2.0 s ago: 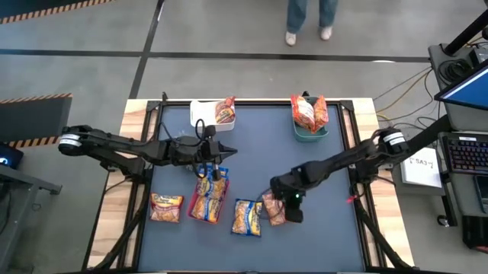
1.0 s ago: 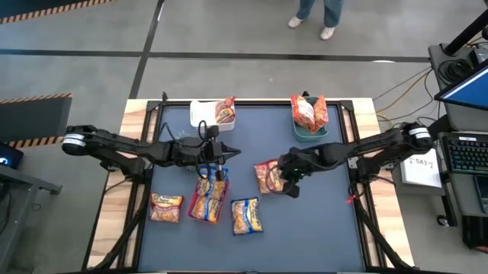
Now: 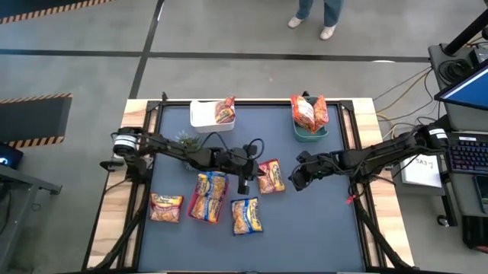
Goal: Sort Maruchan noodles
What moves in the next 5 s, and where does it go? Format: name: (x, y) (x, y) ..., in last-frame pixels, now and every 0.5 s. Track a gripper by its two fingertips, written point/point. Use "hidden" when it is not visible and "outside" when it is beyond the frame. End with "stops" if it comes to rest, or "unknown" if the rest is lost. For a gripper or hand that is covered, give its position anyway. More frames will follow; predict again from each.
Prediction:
robot's left gripper: (265, 175)/(265, 175) (267, 165)/(267, 165) (263, 174)/(263, 174) (267, 162)/(267, 162) (259, 170)/(259, 170) (259, 175)/(259, 175) (263, 178)/(263, 178) (259, 178)/(259, 178) stops
robot's right gripper: (288, 179)/(289, 178) (286, 176)/(290, 173) (275, 178)/(280, 173) (282, 176)/(287, 172) (285, 175)/(292, 172) (280, 176)/(287, 173) (276, 177)/(282, 174) (275, 176)/(281, 172) (272, 174)/(278, 170) (268, 172)/(273, 168) (267, 171)/(271, 169)

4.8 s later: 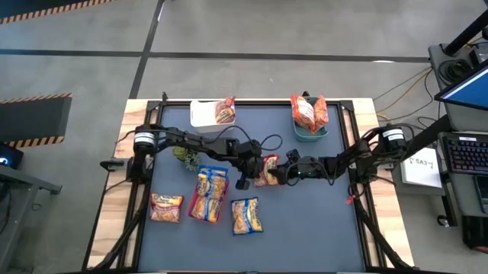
red Maruchan noodle packet: (266, 170) (265, 170) (264, 172) (264, 172) (263, 175) (262, 177) (262, 179) (263, 180) (261, 172) (243, 136) (212, 107)
robot's left gripper: (258, 179)/(258, 179) (259, 179)/(259, 179) (260, 178)/(260, 178) (260, 173)/(260, 173) (257, 170)/(257, 170) (259, 164)/(256, 171) (260, 170)/(256, 179) (258, 174)/(257, 176) (259, 170)/(258, 173) (232, 124)/(232, 127) (199, 104)/(200, 106)
robot's right gripper: (268, 172)/(272, 169) (266, 171)/(270, 169) (267, 171)/(268, 169) (267, 170)/(268, 169) (266, 172)/(266, 170) (265, 176)/(265, 174) (264, 177)/(264, 175) (263, 177)/(265, 174) (271, 172)/(273, 162) (279, 161)/(281, 150) (275, 164)/(278, 153)

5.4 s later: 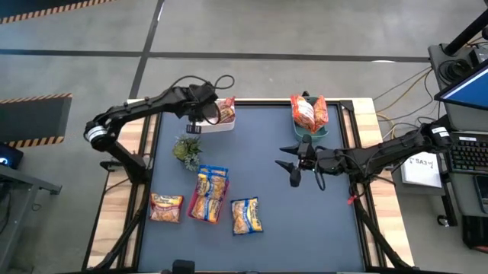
robot's left gripper: (201, 111)/(200, 113) (203, 114)/(202, 118) (205, 110)/(204, 118) (212, 111)/(211, 122) (231, 127)/(228, 137) (245, 134)/(241, 145) (247, 133)/(243, 143) (247, 149)/(243, 159) (245, 156)/(241, 164) (237, 159)/(233, 167) (225, 156)/(221, 166)
robot's right gripper: (275, 161)/(279, 150) (275, 161)/(279, 150) (275, 161)/(279, 150) (275, 160)/(279, 150) (275, 161)/(279, 153) (268, 164)/(271, 157) (252, 172)/(255, 165) (245, 183)/(249, 174) (243, 187)/(246, 179) (243, 190)/(246, 181) (239, 207)/(239, 202)

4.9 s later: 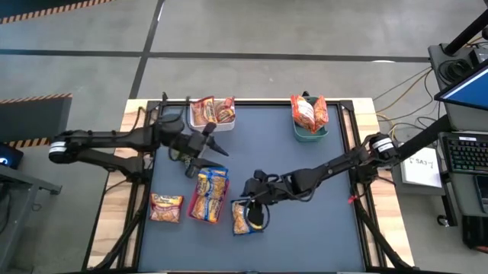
blue Maruchan noodle packet: (246, 216) (251, 208) (255, 200) (259, 194) (260, 192) (262, 191) (267, 187) (270, 186) (270, 183) (273, 180) (274, 180)
robot's left gripper: (229, 156)/(224, 166) (214, 158)/(210, 167) (212, 150)/(208, 161) (224, 145)/(221, 156) (229, 144)/(226, 154) (230, 144)/(228, 155) (231, 144)/(228, 155) (240, 158)/(237, 168) (246, 174)/(242, 182) (258, 174)/(257, 180) (267, 180)/(267, 181)
robot's right gripper: (240, 204)/(241, 197) (243, 214)/(243, 213) (249, 198)/(249, 197) (255, 184)/(255, 183) (250, 190)/(250, 189) (247, 189)/(247, 188) (261, 180)/(261, 179) (269, 180)/(270, 179) (273, 185)/(273, 184) (279, 176)/(279, 176) (294, 173)/(294, 173)

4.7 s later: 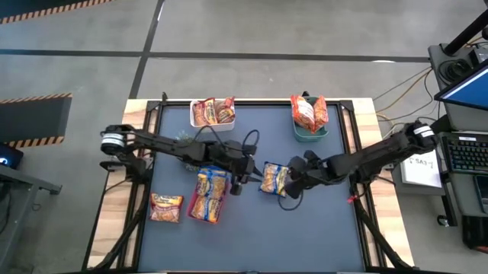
blue Maruchan noodle packet: (274, 180) (274, 180) (273, 179) (272, 179) (272, 179) (272, 178) (271, 175) (270, 169) (267, 168) stops
robot's left gripper: (263, 177)/(262, 181) (268, 182)/(268, 182) (265, 185)/(265, 185) (263, 185)/(263, 185) (263, 184)/(263, 184) (266, 183)/(266, 183) (267, 177)/(267, 178) (255, 169)/(254, 174) (254, 156)/(253, 170) (260, 158)/(259, 169) (260, 161)/(259, 165)
robot's right gripper: (287, 173)/(287, 173) (292, 175)/(292, 175) (289, 179)/(295, 177) (278, 181)/(286, 176) (271, 178)/(277, 175) (274, 177)/(275, 176) (273, 175)/(273, 175) (271, 167)/(271, 166) (270, 167)/(270, 166) (265, 167)/(265, 166) (264, 167)/(265, 163)

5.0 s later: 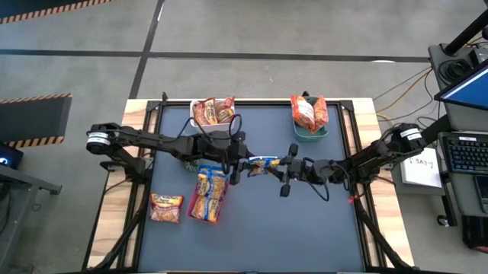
blue Maruchan noodle packet: (264, 166) (255, 165) (231, 176) (216, 192) (212, 194) (209, 196) stops
robot's left gripper: (260, 161)/(259, 165) (254, 161)/(253, 165) (223, 175)/(222, 179) (212, 188)/(211, 192) (207, 188)/(207, 193) (200, 181)/(199, 190) (187, 180)/(188, 189) (170, 191)/(171, 201) (176, 195)/(177, 205) (176, 197)/(177, 205) (176, 202)/(176, 202)
robot's right gripper: (264, 167)/(265, 163) (271, 163)/(274, 151) (278, 152)/(281, 140) (275, 152)/(279, 140) (275, 152)/(279, 139) (275, 152)/(279, 139) (275, 152)/(279, 139) (275, 145)/(279, 133) stops

